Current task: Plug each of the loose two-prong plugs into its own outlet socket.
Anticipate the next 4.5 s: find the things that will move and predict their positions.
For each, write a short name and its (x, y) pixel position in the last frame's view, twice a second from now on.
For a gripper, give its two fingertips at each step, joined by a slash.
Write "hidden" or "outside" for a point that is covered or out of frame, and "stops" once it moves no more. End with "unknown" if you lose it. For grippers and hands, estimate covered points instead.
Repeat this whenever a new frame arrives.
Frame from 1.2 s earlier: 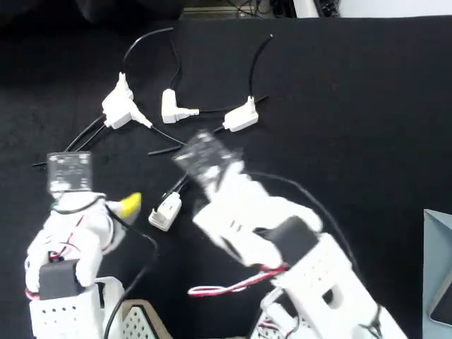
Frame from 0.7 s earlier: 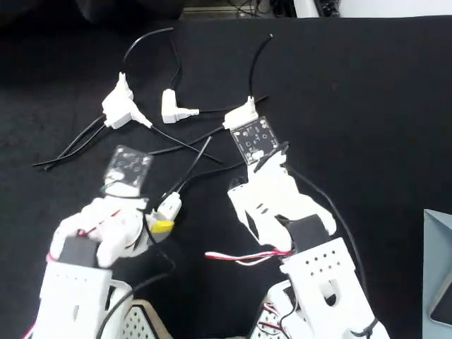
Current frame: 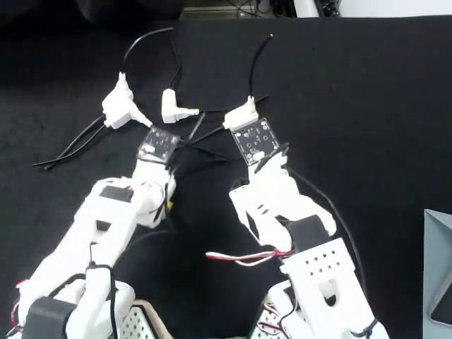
left gripper: (169, 199)/(151, 192) (167, 169)/(140, 166) (155, 158)/(123, 157) (132, 161)/(104, 163) (117, 175)/(97, 178) (120, 188)/(108, 190) (123, 196)/(113, 197) (123, 213)/(115, 214) (123, 218)/(116, 218) (123, 218)/(116, 218)
right gripper: (234, 184)/(242, 181) (234, 184)/(241, 182) (233, 185)/(240, 182) (235, 179)/(242, 176) (239, 176)/(246, 174) (244, 190)/(251, 188) (254, 213)/(260, 211) (260, 230)/(266, 227) stops

